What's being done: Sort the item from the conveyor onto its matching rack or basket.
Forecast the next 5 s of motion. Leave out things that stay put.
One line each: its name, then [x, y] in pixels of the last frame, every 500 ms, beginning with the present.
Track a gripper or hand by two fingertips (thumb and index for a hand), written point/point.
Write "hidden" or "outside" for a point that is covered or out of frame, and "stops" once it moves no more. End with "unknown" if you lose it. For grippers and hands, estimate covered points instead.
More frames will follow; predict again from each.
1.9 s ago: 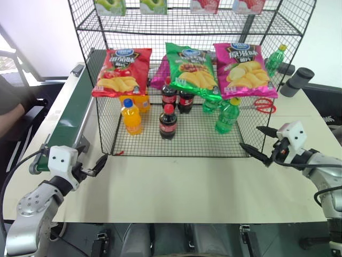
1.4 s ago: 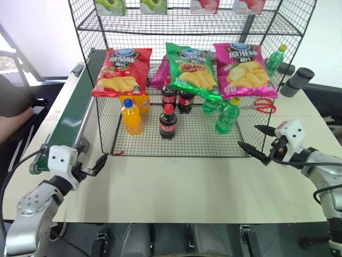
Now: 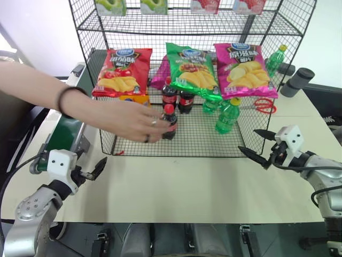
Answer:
cola bottle with red cap: [168, 123] [168, 123] [151, 145] [98, 67] [80, 27] [92, 40] [91, 48] [87, 54] [82, 60] [79, 67] [74, 76]
left gripper: [85, 148]/[107, 157] [84, 148]/[106, 156] [84, 147]/[106, 155] [79, 144]/[103, 150] [68, 144]/[94, 146] [52, 141]/[78, 140] [43, 138]/[70, 135] [43, 134]/[70, 131] [45, 132]/[72, 129] [45, 132]/[73, 129] [42, 131]/[69, 127]
right gripper: [253, 130]/[238, 146] [251, 129]/[236, 145] [251, 130]/[236, 146] [232, 125]/[217, 141] [220, 123]/[205, 140] [214, 125]/[200, 141] [203, 126]/[190, 143] [197, 125]/[183, 142] [193, 123]/[180, 141] [191, 123]/[178, 141] [189, 123]/[176, 142]
human hand: [162, 114]/[172, 124] [172, 106]/[181, 109] [143, 107]/[153, 110] [88, 40]/[97, 42] [68, 9]/[79, 7] [79, 21]/[93, 19] outside outside outside outside outside

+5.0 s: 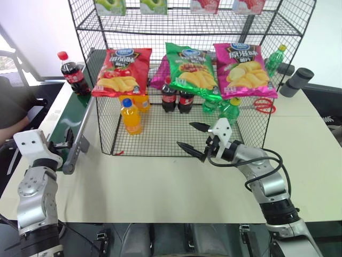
cola bottle with red cap: [74, 76] [69, 85] [63, 95] [57, 106] [50, 119] [46, 120] [48, 103] [121, 119] [162, 128] [169, 131] [171, 130]
left gripper: [42, 131]/[69, 127] [41, 133]/[69, 128] [38, 132]/[67, 128] [36, 131]/[65, 127] [36, 129]/[63, 125] [40, 120]/[63, 117] [42, 102]/[66, 99] [113, 114]/[137, 122] [154, 121]/[176, 136] [160, 123]/[182, 140] [154, 121]/[172, 140]
right gripper: [189, 123]/[176, 142] [189, 124]/[176, 142] [185, 127]/[174, 147] [182, 130]/[172, 151] [181, 130]/[171, 152] [181, 132]/[171, 154] [182, 132]/[172, 155] [175, 129]/[167, 152] [170, 130]/[162, 154] [169, 134]/[162, 154] [170, 135]/[162, 151]

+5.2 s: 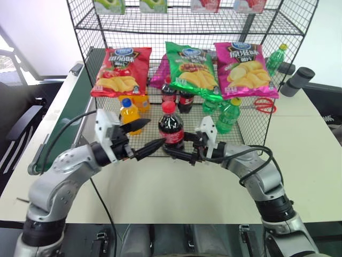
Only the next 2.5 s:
cola bottle with red cap: [172, 129] [179, 123] [182, 115] [182, 120] stops
left gripper: [150, 120]/[166, 139] [135, 126]/[153, 141] [144, 126]/[164, 141] [143, 126]/[162, 142] [136, 127]/[155, 142] [122, 130]/[142, 143]
right gripper: [171, 134]/[162, 149] [183, 127]/[171, 134] [188, 120]/[174, 125] [188, 124]/[171, 128] [198, 126]/[182, 137] [224, 127]/[213, 147]

